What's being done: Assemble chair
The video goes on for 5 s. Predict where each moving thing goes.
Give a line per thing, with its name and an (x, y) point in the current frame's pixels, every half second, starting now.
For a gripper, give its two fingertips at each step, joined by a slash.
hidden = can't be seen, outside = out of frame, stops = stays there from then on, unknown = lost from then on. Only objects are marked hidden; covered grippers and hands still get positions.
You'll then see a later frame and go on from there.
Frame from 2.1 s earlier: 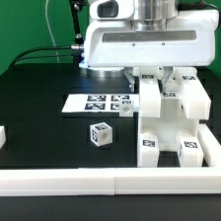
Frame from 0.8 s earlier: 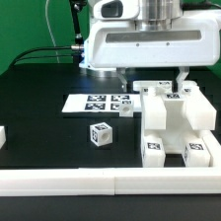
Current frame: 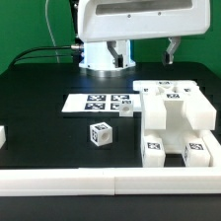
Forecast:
white cube nut with tags: (126, 108) (126, 108) (126, 108) (126, 108) (126, 108) (126, 108) (124, 108) (111, 108) (99, 107) (87, 107) (78, 107)
gripper: (124, 66)/(163, 63) (115, 68)/(150, 62) (108, 71)/(137, 65) (104, 74)/(133, 68) (105, 91)/(131, 86) (111, 106)/(136, 100) (114, 110)/(136, 104) (119, 108)/(130, 106) (85, 105)/(94, 102) (79, 109)/(84, 103) (78, 111)/(76, 105)

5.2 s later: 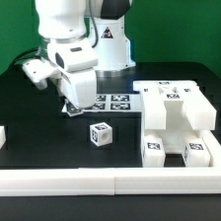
white cube nut with tags: (75, 107) (64, 108) (65, 110) stops
gripper: (69, 110)/(64, 104) (64, 111)/(52, 106) (67, 114)/(47, 103) (68, 108)/(65, 93) (57, 109)/(68, 94) (40, 106)/(67, 94) (46, 105)/(78, 100) (46, 104)/(76, 103) (53, 102)/(83, 101) (45, 106)/(74, 106) (44, 109)/(73, 109)

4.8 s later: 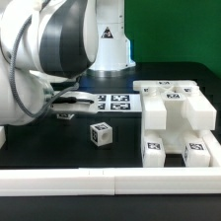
white cube nut with tags: (65, 110) (65, 110) (68, 101) (74, 86) (83, 71) (110, 58) (127, 53) (152, 53) (170, 57) (188, 63) (196, 68)
gripper: (43, 108)/(72, 108) (46, 110)/(74, 111) (54, 110)/(67, 111) (61, 99)/(74, 98) (67, 79)/(81, 78) (82, 64)/(98, 63) (118, 50)/(134, 49) (143, 48)/(159, 49) (160, 51)/(177, 51) (186, 57)/(202, 57) (185, 64)/(201, 64)

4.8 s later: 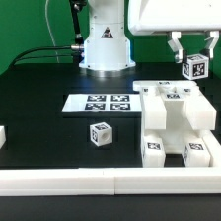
white cube nut with tags: (195, 67) (197, 69) (200, 74) (201, 77) (200, 78) (201, 78) (201, 78) (197, 79) (196, 82) stops
gripper: (187, 61)/(203, 60) (189, 63)/(205, 63) (186, 68)/(201, 68) (196, 71)/(210, 71) (192, 72)/(206, 72) (193, 72)/(207, 73) (193, 72)/(208, 72) (190, 74)/(204, 75) (189, 76)/(203, 77) (184, 76)/(207, 77) (175, 74)/(208, 75)

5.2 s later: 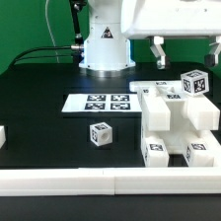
gripper: (171, 68)/(208, 68) (168, 66)/(209, 63) (188, 58)/outside (183, 64)/outside (179, 79)/(217, 76) (187, 83)/(211, 81) (189, 82)/(208, 83) (189, 81)/(207, 84) (186, 81)/(201, 86) (180, 80)/(212, 88) (178, 83)/(219, 85)

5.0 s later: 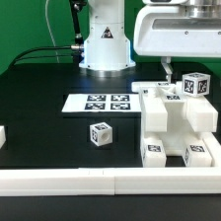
white chair assembly: (176, 126) (176, 126) (176, 126) (174, 126) (176, 127) (178, 129) (180, 130) (181, 129) (180, 130) stops
white cube nut with tags: (196, 84) (197, 84) (197, 84) (194, 85) (196, 87) (199, 88) (201, 89) (202, 90) (200, 90) stops
gripper: (178, 83)/(219, 85) (182, 86)/(214, 83) (189, 85)/(207, 85) (188, 84)/(205, 87) (195, 86)/(207, 89) (178, 87)/(216, 91) (184, 93)/outside (196, 93)/(213, 95) (200, 94)/(209, 98) (197, 93)/(213, 101) (179, 93)/(217, 99)

